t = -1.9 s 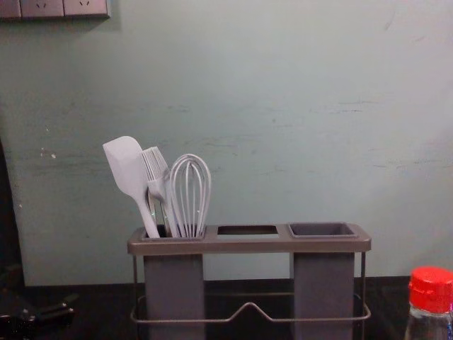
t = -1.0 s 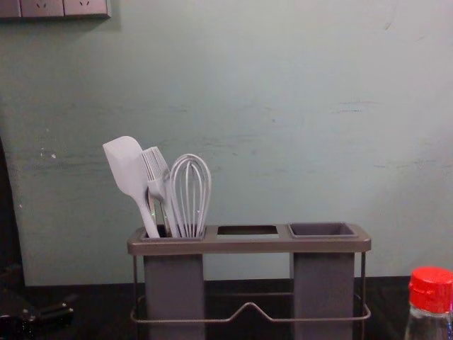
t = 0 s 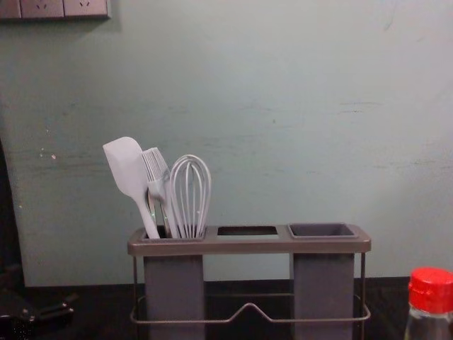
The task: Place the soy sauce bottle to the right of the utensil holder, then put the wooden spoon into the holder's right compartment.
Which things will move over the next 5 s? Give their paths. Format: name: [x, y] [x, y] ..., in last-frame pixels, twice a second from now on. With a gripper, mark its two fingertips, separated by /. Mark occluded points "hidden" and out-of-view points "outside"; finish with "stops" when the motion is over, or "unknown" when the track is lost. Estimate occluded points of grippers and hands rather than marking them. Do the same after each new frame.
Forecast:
soy sauce bottle with red cap: [430, 306] [430, 306] [430, 306] [430, 306] [430, 306] [430, 306] [438, 301] [448, 326] hidden hidden [442, 290]
robot's right gripper: outside outside outside [398, 304]/[446, 268] [367, 311]/[415, 275] [383, 298]/[411, 278] [403, 275]/[422, 263] [451, 253]/outside outside outside [425, 239]/[441, 231]

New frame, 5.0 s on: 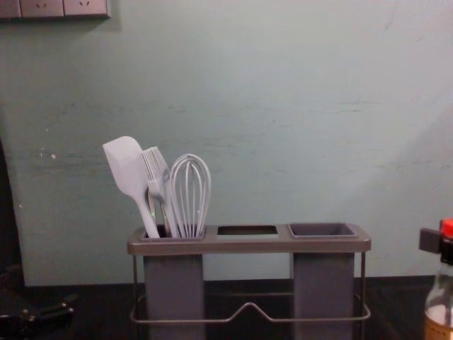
soy sauce bottle with red cap: [442, 290] [430, 283] [411, 281] [405, 282] [407, 285] stops
robot's right gripper: [425, 239]/[441, 231] [403, 229]/[419, 222] [384, 226]/[400, 220] [377, 227]/[395, 219] [383, 176]/[422, 165] [354, 269]/[396, 240] outside outside outside outside outside

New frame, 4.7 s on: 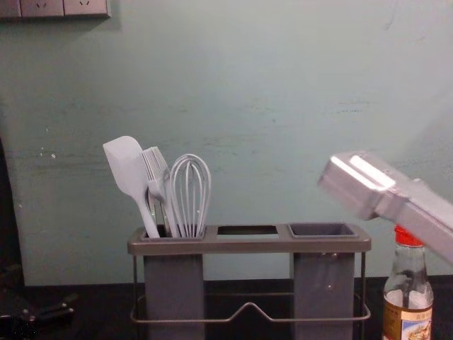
robot's right gripper: outside outside outside outside outside outside outside outside outside [371, 331]/[411, 278] [385, 246]/[434, 199]

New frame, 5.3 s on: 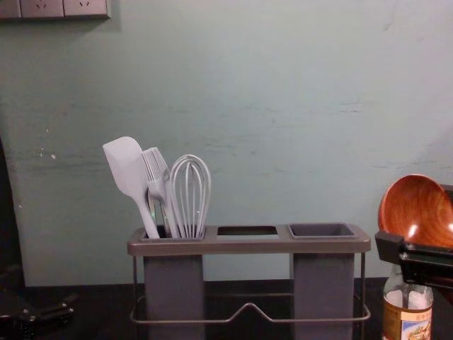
wooden spoon: [423, 230] [399, 177] [376, 124] [341, 89] [309, 95] [299, 106] [291, 126] [294, 151] [301, 176] [304, 190] [304, 201]
robot's right gripper: [384, 246]/[433, 199] [386, 187]/[438, 143] [344, 74]/[392, 35] [292, 49]/[335, 14] [263, 65]/[302, 30] [258, 73]/[296, 39] [251, 94]/[290, 61] [256, 121]/[296, 89] [265, 149]/[305, 118] [270, 165]/[310, 134] [269, 170]/[311, 137]

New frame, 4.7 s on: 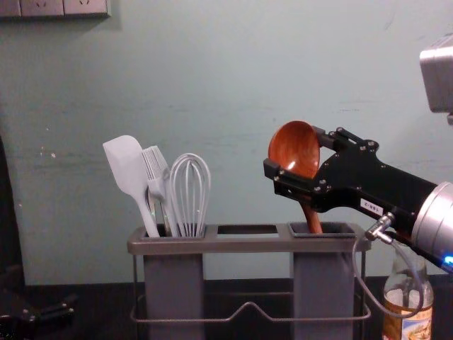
wooden spoon: [304, 194] [304, 206] [303, 219] [303, 226] stops
robot's right gripper: [269, 167]/[309, 135] [271, 162]/[320, 126] [285, 150]/[339, 117] [306, 142]/[366, 107] [400, 153]/outside outside outside outside outside outside [428, 276]/outside

